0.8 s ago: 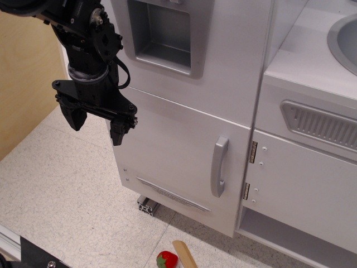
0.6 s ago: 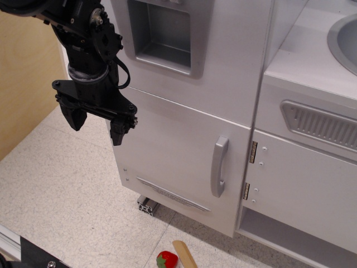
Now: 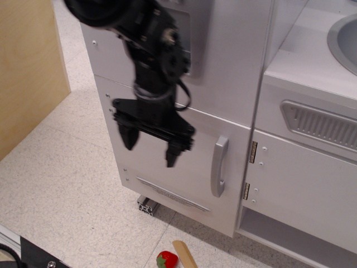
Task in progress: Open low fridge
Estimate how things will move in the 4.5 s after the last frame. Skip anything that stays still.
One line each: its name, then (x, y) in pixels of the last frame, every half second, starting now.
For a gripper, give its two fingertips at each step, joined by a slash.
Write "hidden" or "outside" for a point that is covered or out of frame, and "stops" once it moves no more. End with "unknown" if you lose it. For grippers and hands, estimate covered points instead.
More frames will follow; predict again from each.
white lower fridge door: (174, 156) (174, 156) (174, 156) (173, 157) (169, 162) (164, 167) (162, 168) (161, 169) (142, 179) (114, 191)
black robot gripper: (130, 149)/(170, 166) (169, 156)/(207, 173) (197, 161)/(227, 175) (206, 167)/(221, 175) (189, 166)/(208, 177) (161, 149)/(195, 167) (176, 147)/(213, 166) (202, 148)/(238, 166) (173, 173)/(209, 192) (124, 187)/(158, 210)

